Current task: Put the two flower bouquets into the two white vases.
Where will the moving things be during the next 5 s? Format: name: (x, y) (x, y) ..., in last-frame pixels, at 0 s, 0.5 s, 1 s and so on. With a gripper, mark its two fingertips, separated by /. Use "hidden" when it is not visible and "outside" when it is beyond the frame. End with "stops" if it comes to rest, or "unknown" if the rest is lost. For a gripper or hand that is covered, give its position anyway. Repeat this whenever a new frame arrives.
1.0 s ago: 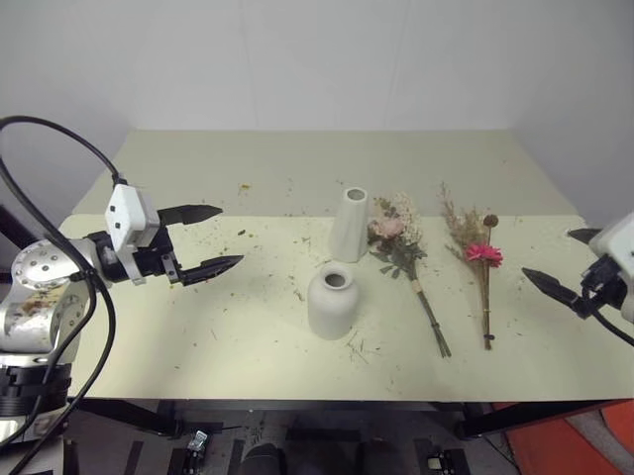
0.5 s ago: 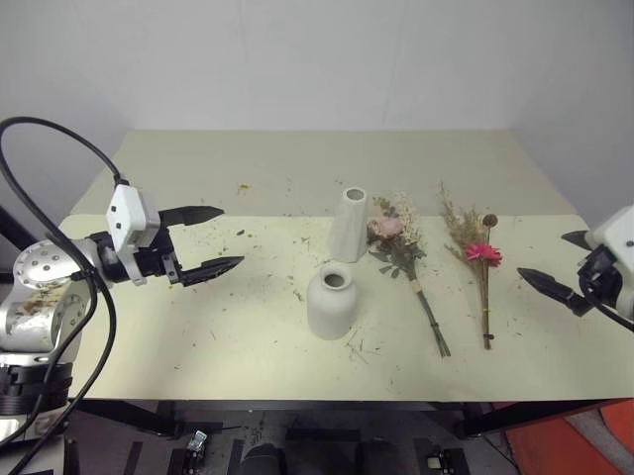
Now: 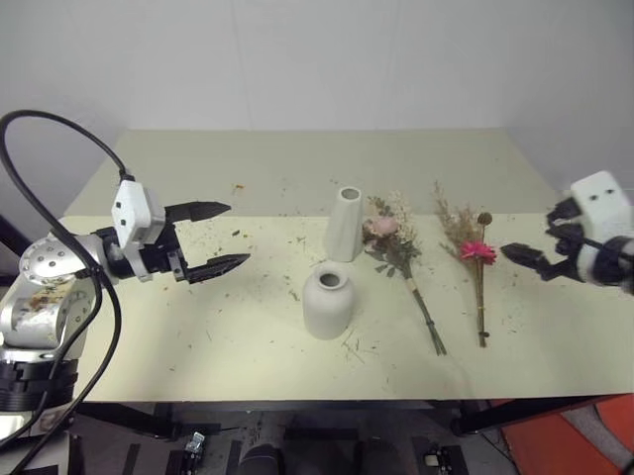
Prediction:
dried bouquet with magenta flower: (473, 251) (473, 251) (473, 251) (477, 227) (502, 51) (426, 42) (401, 59) (392, 73) (377, 93) (357, 117) (338, 141)
left gripper: (232, 208)/(251, 255) (247, 210)/(264, 259) (258, 219)/(272, 267) (245, 221)/(262, 267) (246, 215)/(263, 261) (223, 218)/(245, 264) (217, 221)/(240, 266) stops
right gripper: (546, 218)/(499, 248) (504, 237)/(475, 264) (474, 265)/(467, 276) (479, 243)/(472, 250) (495, 66)/(487, 65) (419, 48)/(412, 46) (387, 82)/(380, 80) (378, 100)/(371, 98) (371, 123)/(356, 126) (366, 145)/(337, 157) (361, 168)/(318, 189)

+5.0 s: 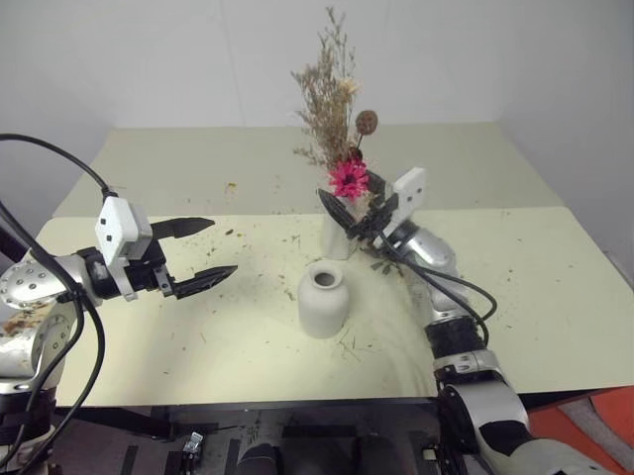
pale pink rose bouquet: (401, 257) (401, 257) (401, 257) (415, 247) (437, 230) (573, 61) (440, 57) (389, 89) (378, 107) (363, 139) (347, 172)
left gripper: (215, 223)/(238, 267) (218, 225)/(241, 269) (222, 228)/(244, 272) (222, 228)/(244, 272) (221, 228)/(244, 271) (228, 223)/(249, 267) (230, 240)/(246, 287) (225, 247)/(240, 295) (219, 247)/(236, 295) (214, 239)/(232, 287) (209, 231)/(229, 280)
right gripper: (361, 168)/(318, 189) (392, 199)/(356, 225) (421, 239)/(388, 268) (428, 253)/(410, 273) (444, 252)/(439, 260) (545, 100)/(538, 99) (413, 111)/(405, 110) (365, 163)/(356, 165) (356, 180)/(348, 182) (354, 198)/(339, 206) (353, 217)/(329, 232)

